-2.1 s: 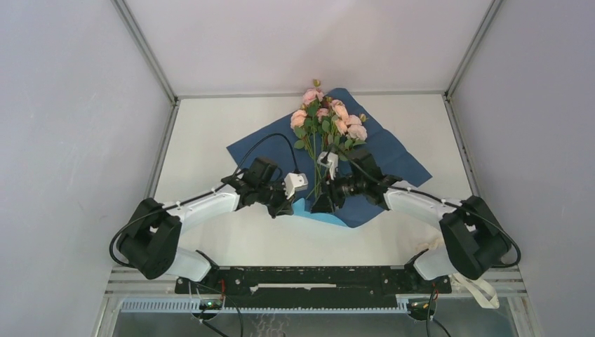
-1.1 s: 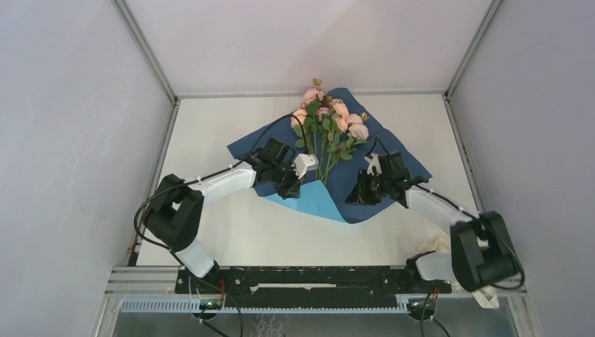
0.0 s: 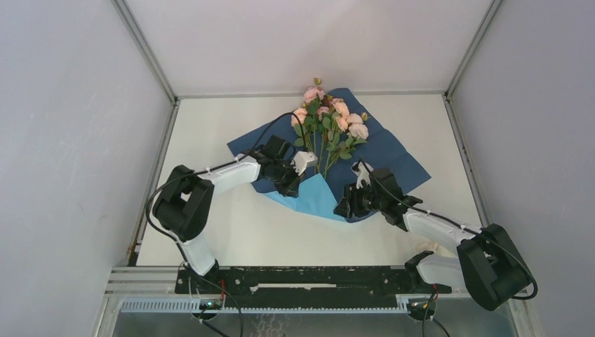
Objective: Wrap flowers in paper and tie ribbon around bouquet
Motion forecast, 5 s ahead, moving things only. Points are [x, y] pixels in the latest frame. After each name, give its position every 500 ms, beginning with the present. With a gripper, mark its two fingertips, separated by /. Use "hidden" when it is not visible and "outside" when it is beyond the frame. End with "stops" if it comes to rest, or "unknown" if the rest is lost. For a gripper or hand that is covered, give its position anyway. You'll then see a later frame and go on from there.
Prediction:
robot's left gripper: [297, 196]/[297, 196] [296, 196]/[296, 196] [288, 189]/[290, 191] [285, 185]/[287, 188] [296, 202]/[296, 202] [257, 200]/[258, 200] [266, 189]/[277, 199] [280, 202]/[280, 202] [277, 209]/[277, 209] stops
robot's right gripper: [335, 210]/[344, 208] [335, 215]/[335, 215] [339, 213]/[339, 213] [339, 212]/[339, 212] [339, 213]/[339, 213] [340, 213]/[340, 213] [340, 213]/[340, 213] [342, 211]/[342, 211] [345, 190]/[348, 190] [326, 213]/[326, 213] [356, 220]/[356, 220]

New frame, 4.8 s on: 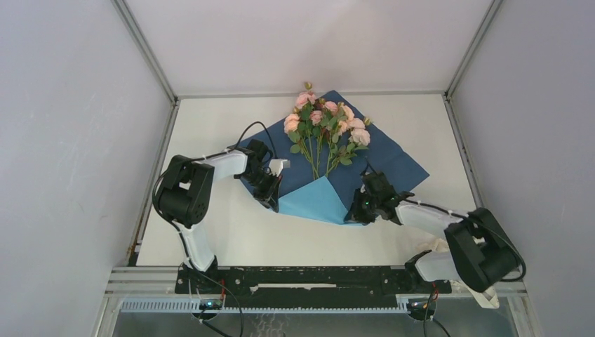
robot's left gripper: [278, 211]/[278, 211] [278, 211]/[278, 211] [277, 211]/[278, 211] [276, 192]/[283, 197] [300, 200]/[304, 202] [303, 198]/[308, 200] [303, 198]/[308, 200] [303, 198]/[309, 200] [304, 198]/[310, 200] [304, 192]/[315, 198] [315, 197]/[319, 199]
robot's right gripper: [346, 220]/[346, 220] [357, 204]/[357, 204] [320, 205]/[320, 205] [322, 204]/[322, 204] [324, 204]/[324, 204] [372, 175]/[384, 182] [376, 205]/[387, 215] [345, 225]/[355, 238] [348, 214]/[354, 222] [356, 216]/[358, 217] [349, 215]/[359, 222]

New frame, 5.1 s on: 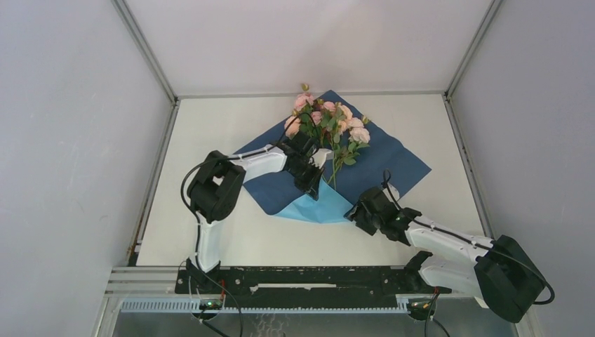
blue wrapping paper: [327, 161] [328, 160] [325, 157] [322, 155] [329, 157] [326, 156] [312, 155] [304, 155] stops
robot's left gripper: [318, 200]/[318, 200] [318, 199]/[318, 199] [322, 196]/[322, 196] [321, 196]/[321, 196] [321, 196]/[321, 196] [321, 195]/[321, 195] [321, 194]/[321, 194] [321, 194]/[321, 194] [301, 180]/[309, 182] [291, 150]/[306, 152] [311, 170]/[316, 169]
robot's right gripper: [346, 216]/[357, 224] [352, 217]/[354, 218] [352, 204]/[352, 204] [341, 203]/[353, 203] [349, 206]/[362, 213] [357, 205]/[357, 205] [345, 200]/[345, 200] [322, 199]/[322, 199] [318, 205]/[318, 205] stops

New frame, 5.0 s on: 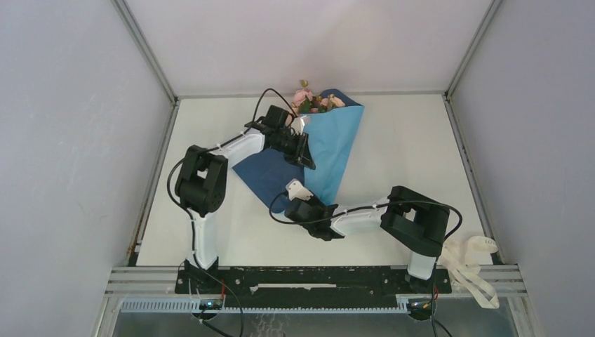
robot's left gripper: [313, 168]/[315, 168] [299, 167]/[299, 167] [293, 175]/[293, 175] [292, 175]/[292, 175] [292, 175]/[292, 175] [292, 175]/[292, 175] [291, 176]/[291, 176] [291, 176]/[291, 176] [291, 176]/[291, 176] [245, 166]/[264, 160] [242, 172]/[256, 159]
robot's right gripper: [318, 205]/[318, 205] [315, 207]/[319, 203] [308, 209]/[313, 203] [306, 208]/[306, 208] [306, 230]/[306, 230] [310, 212]/[310, 212] [316, 213]/[316, 213] [310, 212]/[310, 212] [296, 183]/[296, 183] [295, 189]/[295, 189] [294, 189]/[294, 189]

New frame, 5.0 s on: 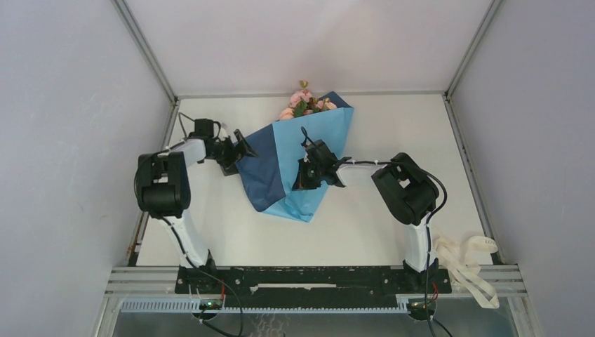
blue wrapping paper: [297, 156] [300, 156] [308, 158] [315, 159] [317, 158] [316, 159] [318, 159] [320, 159] stops
pink flower bunch: [310, 129] [310, 129] [310, 130] [310, 131] [310, 131] [311, 131] [315, 132] [319, 132] stops
robot's left gripper: [245, 171]/[259, 158] [259, 171]/[264, 168] [281, 164]/[281, 164] [309, 163]/[309, 163] [306, 170]/[306, 170] [315, 169]/[315, 169] [314, 174]/[314, 174] [315, 176]/[315, 176] [315, 176]/[315, 176] [315, 176]/[315, 176] [317, 174]/[323, 191]
robot's right gripper: [294, 189]/[294, 189] [294, 189]/[294, 189] [297, 190]/[297, 190] [302, 194]/[302, 194] [322, 187]/[324, 188] [326, 183]/[326, 183] [330, 186]/[330, 186] [348, 137]/[352, 140] [318, 144]/[329, 146] [321, 152]/[321, 152] [335, 156]/[335, 156]

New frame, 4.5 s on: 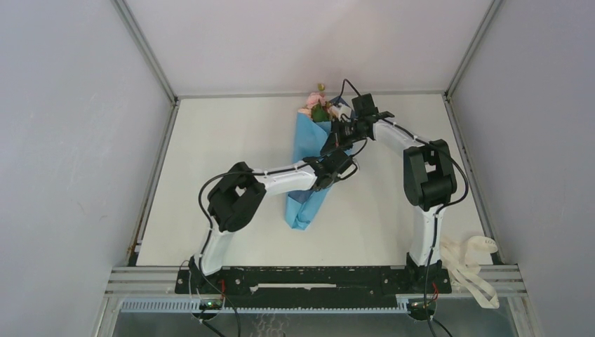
robot's left gripper: [315, 176]/[315, 176] [317, 174]/[324, 191] [294, 167]/[296, 170] [318, 207]/[319, 212] [323, 205]/[324, 213] [322, 205]/[324, 213] [322, 205]/[324, 214] [320, 228]/[319, 240] [320, 224]/[320, 224] [323, 238]/[323, 239] [326, 224]/[326, 226]
robot's right gripper: [321, 153]/[321, 153] [335, 156]/[335, 156] [337, 157]/[337, 157] [338, 157]/[338, 157] [341, 155]/[342, 156] [385, 148]/[388, 150] [340, 169]/[340, 169] stops

